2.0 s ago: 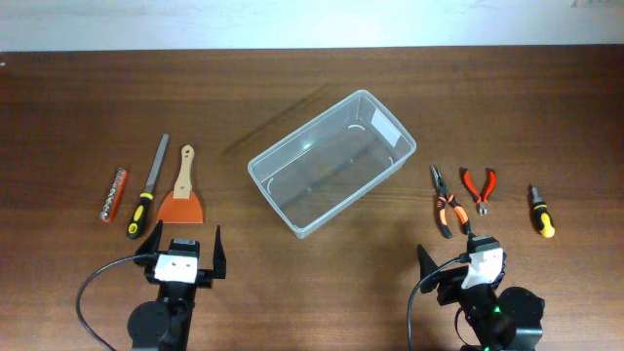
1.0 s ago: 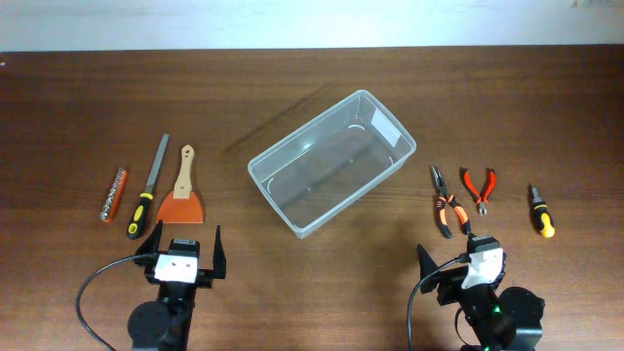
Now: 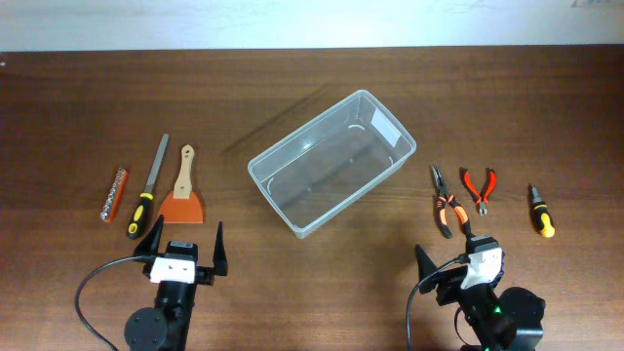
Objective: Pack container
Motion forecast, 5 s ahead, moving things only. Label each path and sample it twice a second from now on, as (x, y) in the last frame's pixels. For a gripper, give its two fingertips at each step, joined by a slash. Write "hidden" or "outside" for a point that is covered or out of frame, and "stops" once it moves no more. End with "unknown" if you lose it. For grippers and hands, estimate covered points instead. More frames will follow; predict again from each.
clear plastic container: (332, 163) (332, 163) (332, 163) (332, 163) (332, 163) (332, 163) (333, 162) (334, 155) (336, 149) stops
robot's left gripper: (163, 217)/(218, 224) (147, 188)/(205, 192) (200, 109)/(244, 123) (263, 161)/(267, 163) (293, 199)/(293, 199) (322, 244)/(322, 244) (324, 243)/(324, 243) (309, 230)/(309, 230) (285, 212)/(285, 212) (270, 212)/(270, 212) (240, 159)/(264, 168)
robot's right gripper: (419, 248)/(465, 236) (434, 217)/(483, 208) (442, 122)/(472, 119) (436, 132)/(444, 132) (416, 125)/(418, 125) (403, 136)/(403, 136) (394, 140)/(394, 140) (384, 162)/(384, 162) (378, 171)/(378, 171) (387, 146)/(387, 146) (446, 131)/(446, 131)

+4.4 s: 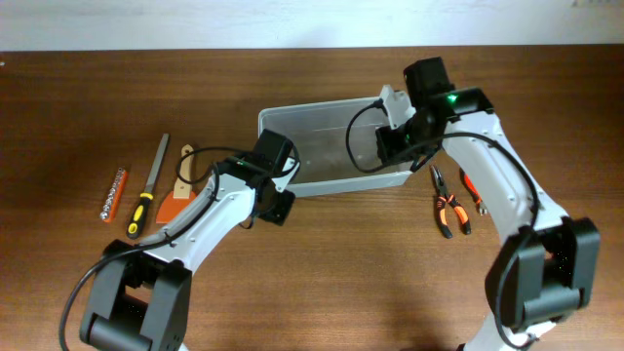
clear plastic container: (334, 147) (333, 147) (331, 147) (326, 148) (320, 149) stops
orange scraper with wooden handle: (181, 186) (181, 186) (181, 186) (181, 186) (181, 186) (181, 186) (181, 186) (181, 186) (181, 186) (182, 190) (183, 172)
robot's left gripper: (273, 207)/(273, 207) (254, 170)/(270, 177) (159, 133)/(224, 144) (123, 146)/(190, 149) (117, 150)/(182, 151) (128, 151)/(190, 153) (151, 179)/(197, 180) (165, 190)/(206, 194) (169, 191)/(207, 195) (183, 189)/(194, 191) (169, 168)/(182, 170)
robot's right gripper: (381, 154)/(381, 154) (443, 130)/(443, 130) (417, 153)/(417, 153) (397, 165)/(397, 165) (423, 144)/(423, 144) (459, 66)/(493, 62) (458, 110)/(524, 102) (457, 132)/(521, 124) (457, 144)/(521, 136) stops

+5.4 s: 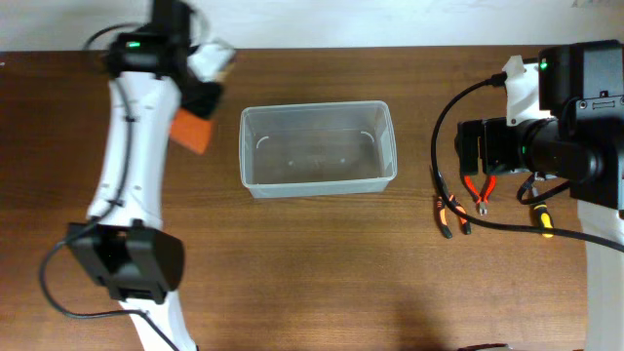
orange scraper with wooden handle: (203, 109) (253, 130) (303, 151) (300, 156) stops
file with black and yellow handle: hidden hidden (148, 186) (148, 186) (148, 186) (148, 186) (148, 186) (153, 180) (161, 168) (243, 136) (325, 113)
robot's left gripper: (201, 97)/(213, 105) (303, 110)/(304, 124) (302, 141)/(303, 154) (260, 112)/(281, 156) (124, 160)/(170, 167) (129, 190)/(169, 193) (143, 200)/(171, 202) (148, 207)/(161, 208) (155, 211)/(161, 211) (204, 116)/(210, 119) (319, 109)/(320, 116)

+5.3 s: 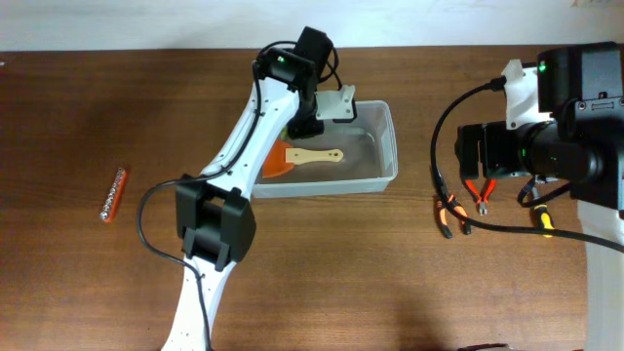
file with black and yellow handle: (330, 123) (314, 149) stops
orange socket rail: (114, 195) (114, 195) (114, 195) (114, 195) (114, 195) (117, 198) (121, 202) (167, 118) (327, 109) (333, 163) (341, 177)
robot's left gripper: (312, 122)/(312, 128) (300, 129)/(302, 133) (204, 105)/(223, 122) (101, 164)/(129, 163) (102, 190)/(129, 193) (108, 198)/(129, 201) (124, 205)/(127, 206) (173, 117)/(177, 119) (315, 114)/(316, 119) (333, 159)/(334, 164) (324, 134)/(335, 174)
robot's right gripper: (457, 150)/(521, 141) (458, 153)/(521, 145) (458, 153)/(521, 145) (457, 149)/(521, 140) (457, 145)/(521, 137) (457, 145)/(521, 137) (457, 145)/(521, 137) (457, 145)/(521, 137) (457, 145)/(521, 137) (457, 146)/(521, 137) (449, 119)/(511, 111)

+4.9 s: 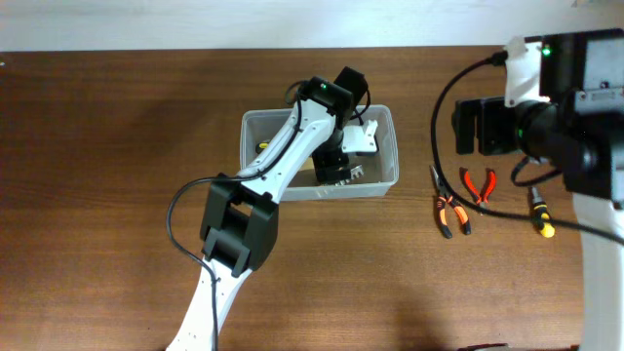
orange and black long-nose pliers: (449, 202) (449, 202) (449, 202) (449, 202) (448, 203) (445, 205) (444, 206) (444, 206) (444, 206) (446, 204) (453, 185)
robot's left gripper: (327, 143)/(336, 182) (240, 37)/(278, 84) (77, 61)/(137, 84) (70, 64)/(130, 85) stops
robot's right gripper: (454, 120)/(517, 112) (456, 138)/(508, 140) (466, 187)/(506, 187) (447, 201)/(480, 201) (445, 208)/(472, 208) (440, 212)/(467, 212) (444, 207)/(471, 207) (451, 210)/(477, 209) (448, 220)/(466, 219) (454, 221)/(463, 221) (461, 226)/(462, 226)

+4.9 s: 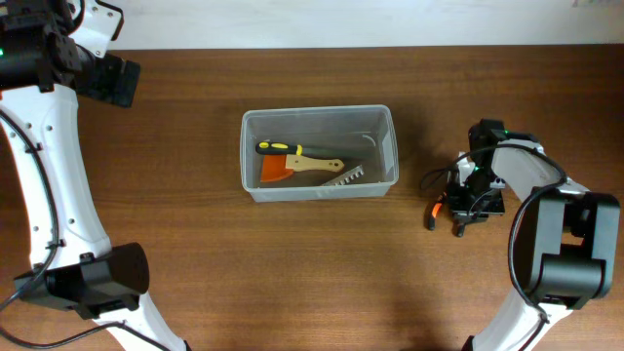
orange and black long-nose pliers: (450, 199) (465, 128) (399, 109) (338, 133) (325, 141) stops
small red-handled cutters: hidden (479, 190) hidden hidden hidden hidden hidden (479, 190) (479, 191) (482, 190) (492, 162)
robot's right gripper: (460, 223)/(461, 223) (487, 158)/(488, 158) (400, 126)/(400, 125) (357, 140)/(358, 139) (351, 130)/(351, 112) (418, 135)/(430, 126) (481, 166)/(502, 172) (469, 179)/(488, 185) (461, 193)/(474, 194) (471, 198)/(475, 198) (480, 175)/(481, 175)

